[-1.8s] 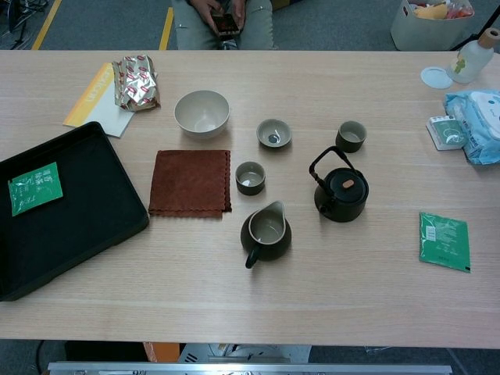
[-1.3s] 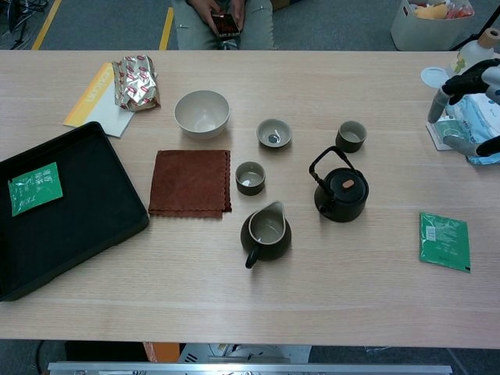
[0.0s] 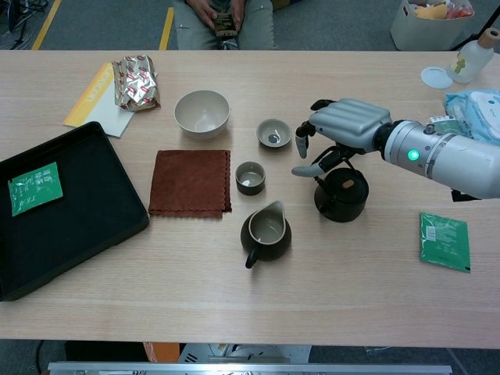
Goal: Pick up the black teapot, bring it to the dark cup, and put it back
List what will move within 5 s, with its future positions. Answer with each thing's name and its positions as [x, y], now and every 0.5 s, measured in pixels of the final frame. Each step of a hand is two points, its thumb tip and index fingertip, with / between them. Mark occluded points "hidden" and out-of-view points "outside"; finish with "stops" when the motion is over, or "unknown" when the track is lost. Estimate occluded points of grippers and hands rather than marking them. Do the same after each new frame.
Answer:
black teapot: [341, 191] [341, 191] [341, 191] [342, 192] [343, 192] [342, 191] [343, 192] [344, 193] [345, 190] [350, 169] [375, 134]
five-fingered robot hand: [293, 171]/[303, 157] [297, 180]/[308, 165] [305, 177]/[317, 163] [313, 179]/[325, 165] [320, 186]/[331, 169] [324, 175]/[339, 167] [327, 174]/[338, 169] [325, 172]/[339, 167] [322, 171]/[343, 161] [326, 151]/[348, 140] [347, 111]/[361, 107]

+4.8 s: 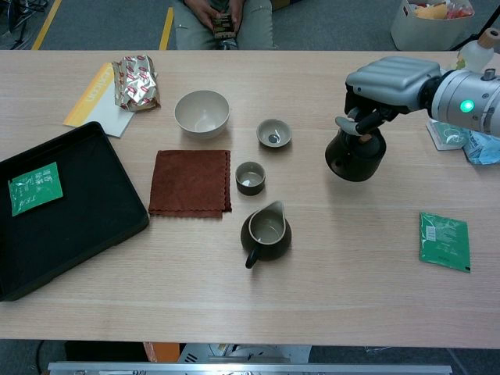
black teapot: [355, 149] [392, 116] [402, 99] [399, 95] [391, 92] [392, 90] [394, 88] [391, 95] [389, 102] [381, 103] [364, 130]
five-fingered robot hand: [337, 120]/[353, 117] [359, 97]/[373, 92] [370, 82]/[384, 77] [366, 80]/[380, 76] [357, 80]/[371, 77] [357, 80]/[370, 76] [358, 79]/[372, 75] [359, 84]/[372, 79] [360, 85]/[375, 79] [357, 78]/[371, 73] [340, 102]/[357, 97]

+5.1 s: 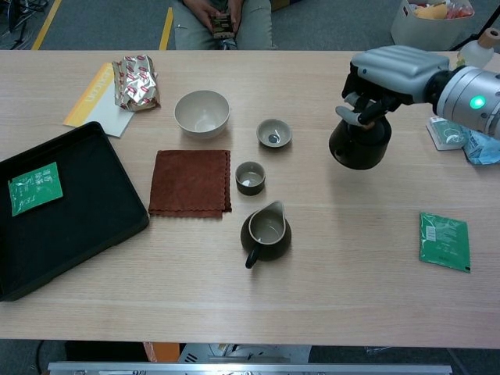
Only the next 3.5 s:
black teapot: [360, 137] [347, 183] [343, 203] stops
five-fingered robot hand: [337, 109]/[353, 103] [324, 165]/[339, 159] [322, 190]/[337, 184] [324, 193]/[338, 188] [323, 192]/[324, 179] [344, 167]/[323, 143] [377, 134]/[353, 111] outside
human hand on the left: [220, 14]/[213, 31] [220, 13]/[212, 30] [212, 7]/[205, 27] [211, 9]/[209, 33] [219, 8]/[218, 32] [213, 3]/[216, 24] [209, 3]/[212, 17] [216, 5]/[221, 18]
human hand on the right: [234, 20]/[235, 32] [233, 20]/[234, 32] [227, 9]/[227, 36] outside outside outside [261, 4]/[264, 12] [244, 8]/[244, 20]

